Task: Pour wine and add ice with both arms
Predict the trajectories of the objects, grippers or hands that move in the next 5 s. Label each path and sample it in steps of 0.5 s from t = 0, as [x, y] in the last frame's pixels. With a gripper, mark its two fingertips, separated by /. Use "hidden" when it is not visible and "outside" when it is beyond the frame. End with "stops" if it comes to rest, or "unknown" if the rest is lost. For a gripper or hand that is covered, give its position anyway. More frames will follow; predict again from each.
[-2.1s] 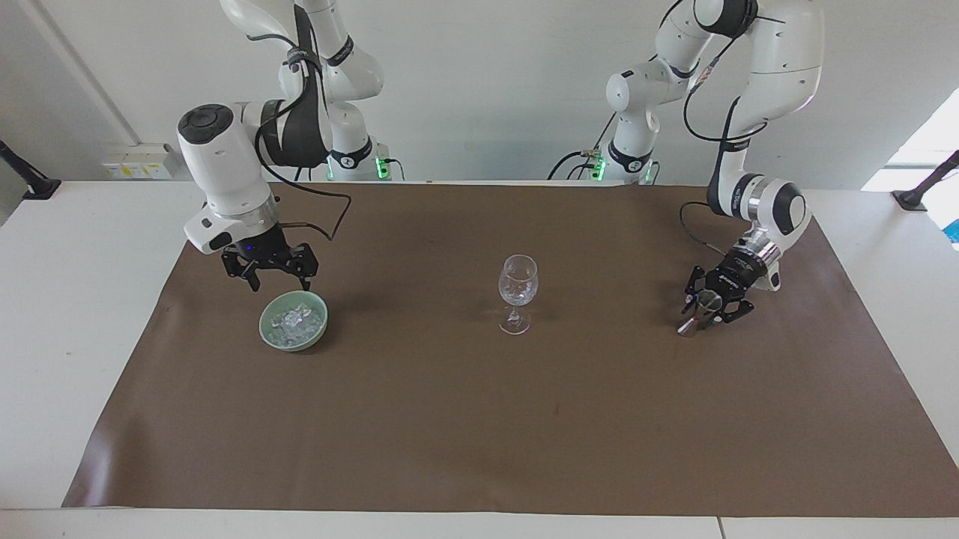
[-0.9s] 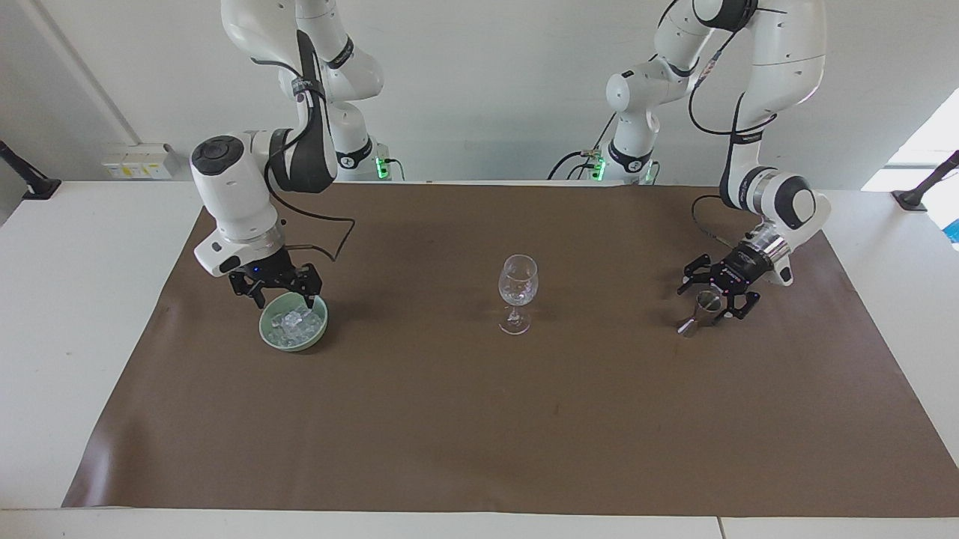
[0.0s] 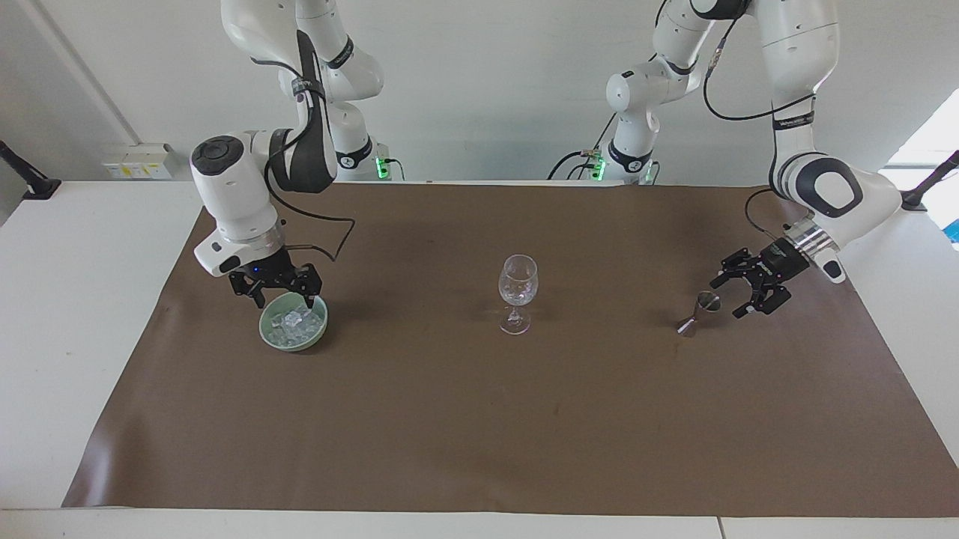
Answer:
clear ice cube: [294, 319] [294, 319] [294, 319] [294, 319] [294, 319] [292, 320] [291, 322] [287, 314] [294, 294] [350, 267] [429, 246]
robot's left gripper: [756, 315]/[742, 288] [781, 307]/[782, 283] [771, 282]/[797, 264] [759, 226]/[804, 217] [762, 189]/[813, 185] [751, 175]/[803, 174] stops
robot's right gripper: [263, 305]/[308, 306] [264, 311]/[309, 313] [266, 317]/[310, 318] [267, 320]/[304, 320] [274, 321]/[303, 322] [279, 322]/[302, 323] [286, 323]/[296, 323] [280, 314]/[290, 314] [293, 288]/[304, 288] [364, 259]/[375, 259] [440, 253]/[450, 252]

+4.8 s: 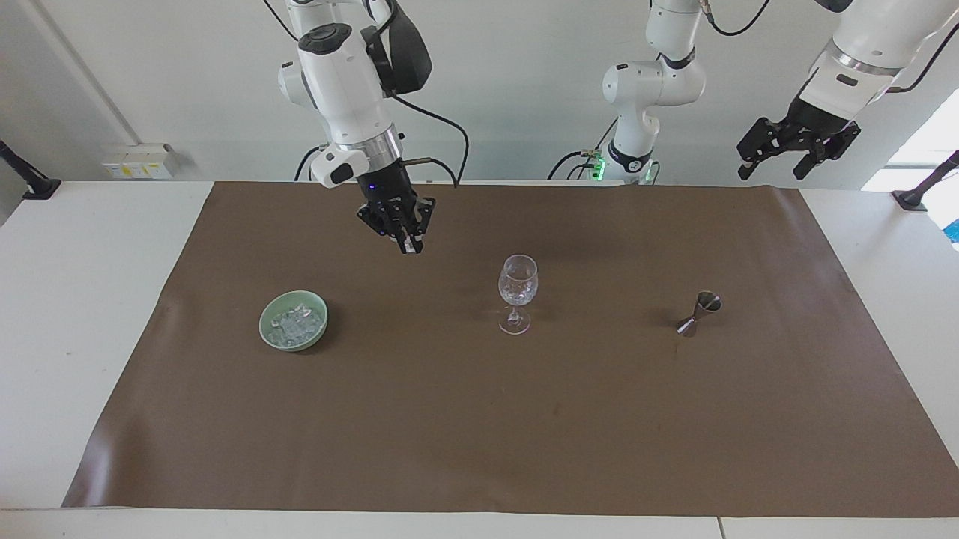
clear ice cube: [411, 247] [453, 244] [490, 243] [511, 249] [518, 264] [515, 265] [516, 282] [518, 292] stops
robot's right gripper: [408, 255]/[419, 255] [478, 252]/[489, 251] [510, 258]/[520, 257] [517, 270]/[527, 269] [518, 277]/[528, 277] [508, 275]/[542, 273] [515, 265]/[558, 261] [458, 265]/[508, 266] [361, 231]/[412, 238] [263, 234]/[313, 245] [240, 219]/[289, 229]

